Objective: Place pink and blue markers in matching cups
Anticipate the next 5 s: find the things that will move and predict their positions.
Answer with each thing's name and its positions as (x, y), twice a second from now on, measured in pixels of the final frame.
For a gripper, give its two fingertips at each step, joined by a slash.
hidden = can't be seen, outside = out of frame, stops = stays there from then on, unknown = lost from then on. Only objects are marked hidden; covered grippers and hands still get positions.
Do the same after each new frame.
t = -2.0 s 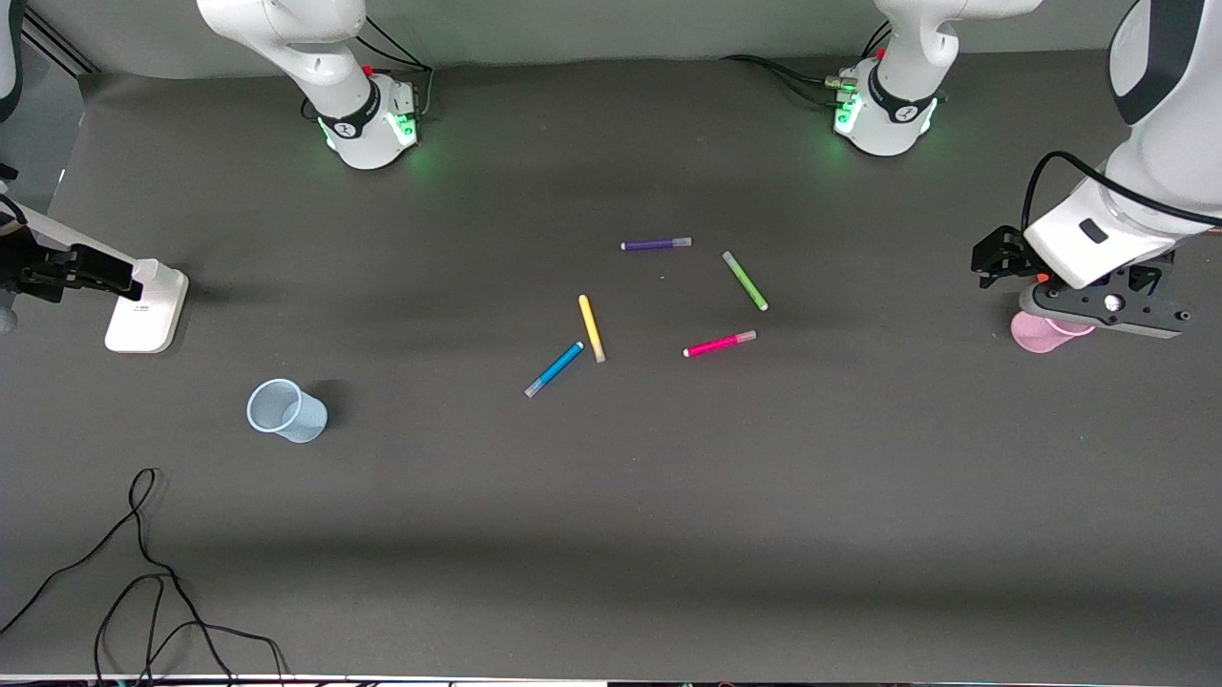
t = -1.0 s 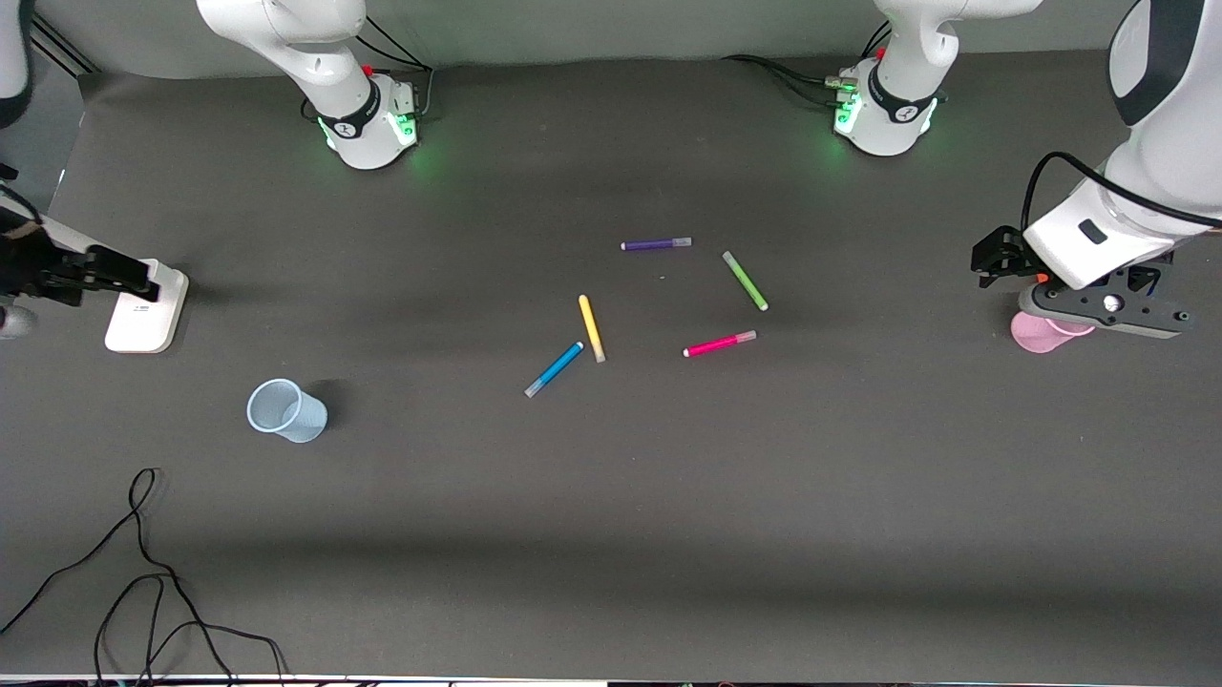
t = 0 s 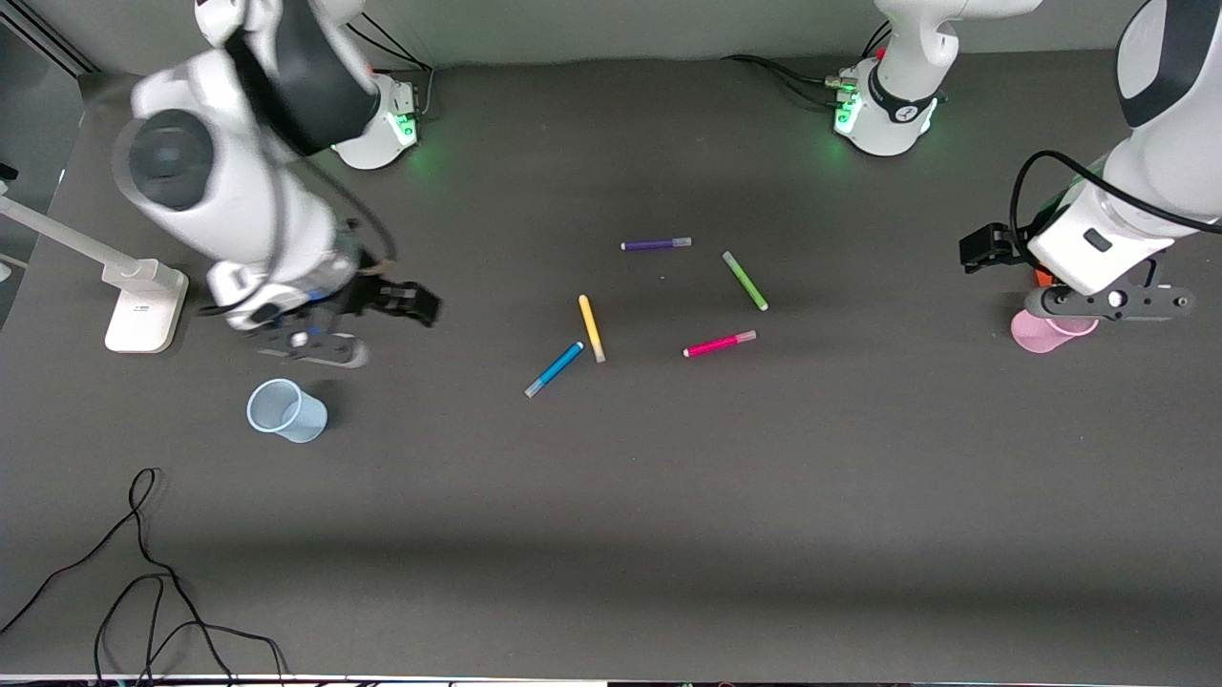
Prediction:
robot's left gripper: (972, 265)/(1049, 265) (932, 275)/(986, 235) (854, 332)/(875, 270) (770, 365)/(778, 306) (744, 362)/(747, 310) (740, 364)/(734, 315) (726, 358)/(718, 312) (723, 356)/(717, 313) (716, 347)/(714, 322) (717, 343)/(716, 328) (721, 355)/(718, 320)
robot's right gripper: (365, 309)/(429, 320) (504, 287)/(552, 322) (535, 279)/(571, 324) (528, 287)/(561, 330) (540, 311)/(571, 352) (554, 338)/(581, 377) (557, 335)/(583, 372) (561, 336)/(587, 371) (571, 349)/(581, 362) (573, 353)/(578, 359) (561, 353)/(566, 360)

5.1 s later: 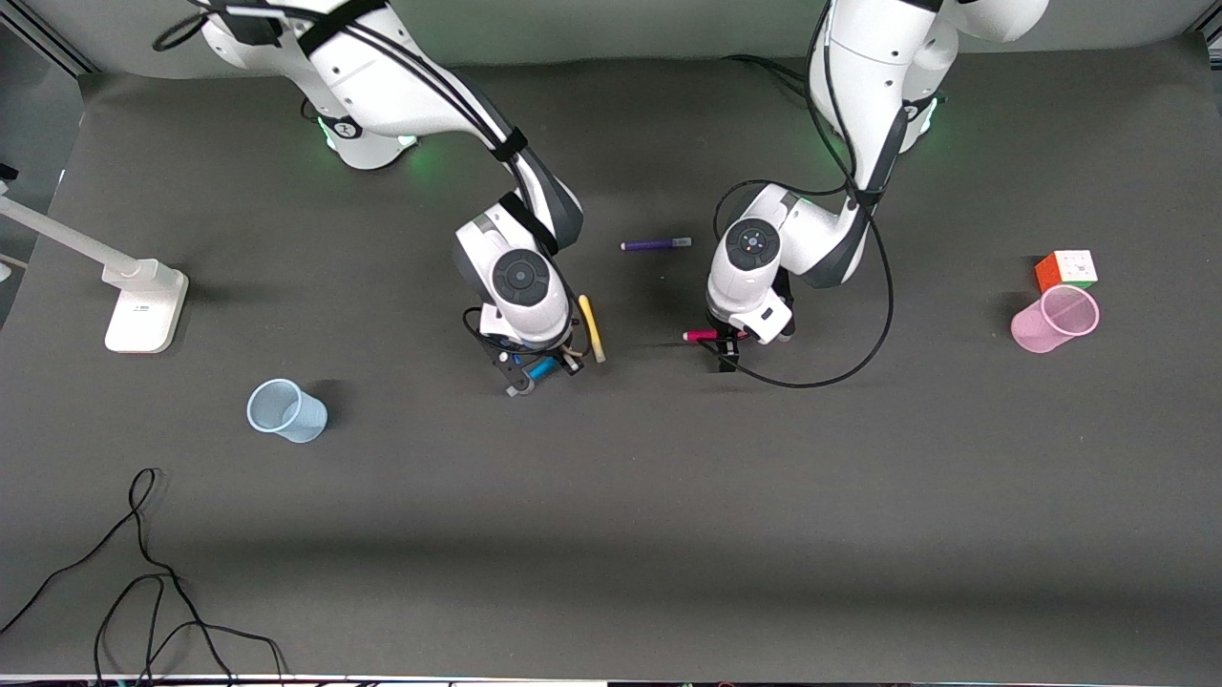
blue marker: (538, 370) (478, 366) (340, 366) (188, 365) (154, 359) (190, 345) (220, 346) (256, 369) (267, 379) stops
pink marker: (720, 334) (720, 334) (720, 336) (721, 337) (735, 334) (772, 313) (813, 294) hidden (1041, 271) (1087, 276) (1105, 287)
robot's left gripper: (721, 355)/(718, 320) (721, 355)/(718, 323) (725, 352)/(723, 320) (725, 342)/(724, 333) (738, 341)/(739, 333) (790, 320)/(796, 311) (832, 302)/(842, 297) (906, 289)/(919, 288) (1013, 285)/(1027, 285) (1082, 275)/(1097, 277) (1091, 285)/(1103, 288)
robot's right gripper: (558, 353)/(563, 359) (509, 339)/(516, 347) (369, 329)/(379, 334) (193, 326)/(204, 328) (154, 322)/(166, 322) (184, 306)/(196, 305) (211, 314)/(222, 314) (248, 342)/(257, 342) (256, 347)/(264, 348) stops

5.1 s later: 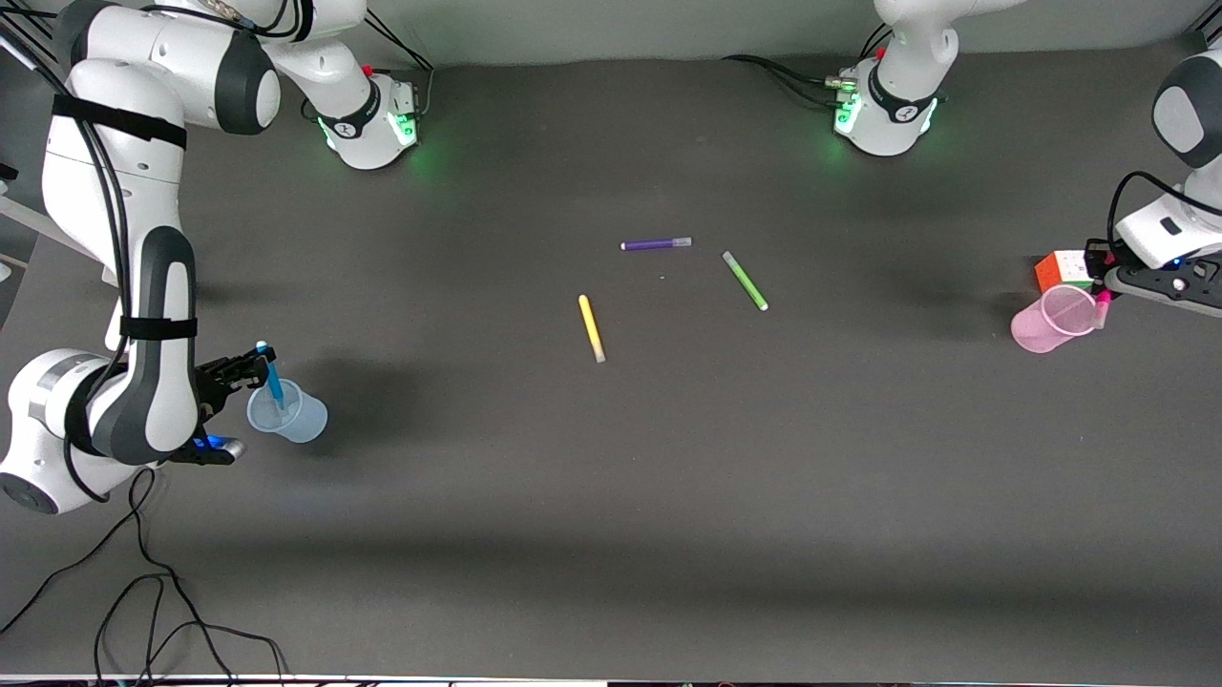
pink marker: (1107, 290) (1100, 290) (1083, 297) (1067, 308) (1060, 314) stops
robot's left gripper: (1098, 289)/(1111, 293) (1091, 290)/(1101, 298) (1074, 293)/(1082, 302) (1055, 302)/(1062, 310) (1049, 296)/(1070, 322) (1076, 292)/(1116, 338) (1114, 274)/(1165, 320) (1079, 248)/(1153, 278) (947, 259)/(1024, 276) (943, 275)/(1018, 292) (939, 273)/(1015, 291)
robot's right gripper: (263, 352)/(271, 352) (262, 358)/(271, 358) (248, 361)/(278, 361) (214, 371)/(261, 370) (161, 340)/(223, 345) (142, 307)/(204, 311) (108, 300)/(171, 304) (89, 288)/(154, 296) (92, 288)/(156, 297) (87, 288)/(152, 294) (90, 282)/(155, 287)

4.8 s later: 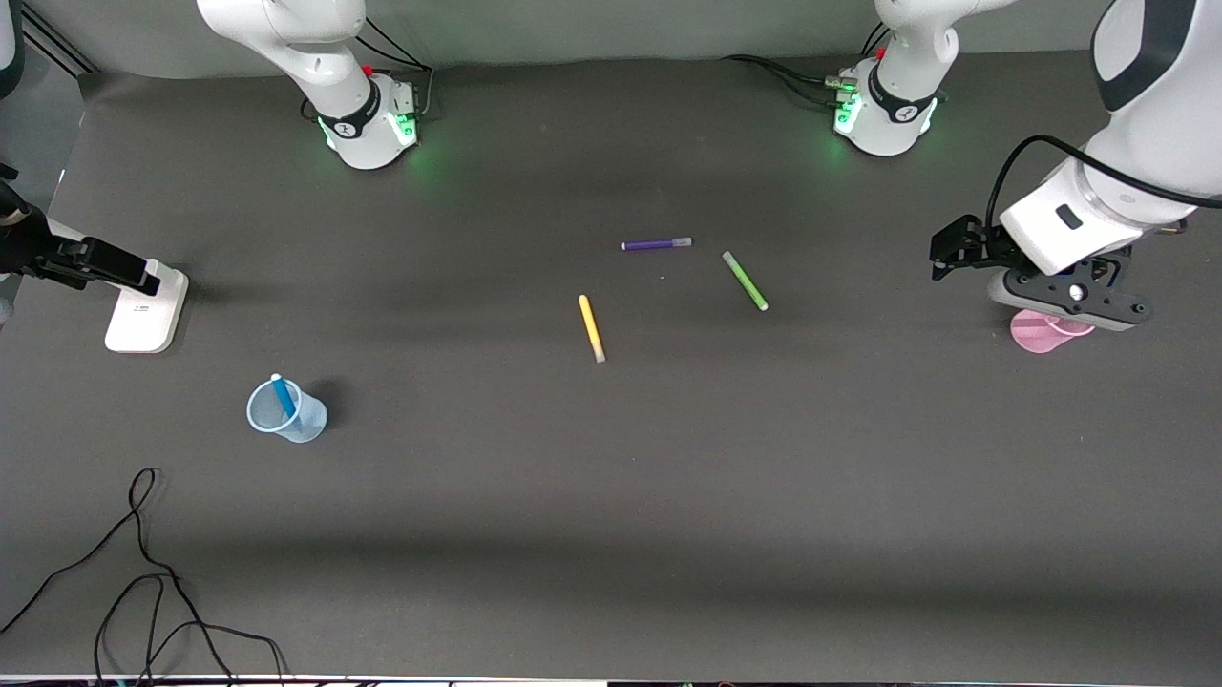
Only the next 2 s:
robot's left gripper: (939, 274)/(1014, 292) (947, 275)/(1025, 292) (965, 266)/(1045, 281) (971, 266)/(1051, 281) (973, 274)/(1053, 289)

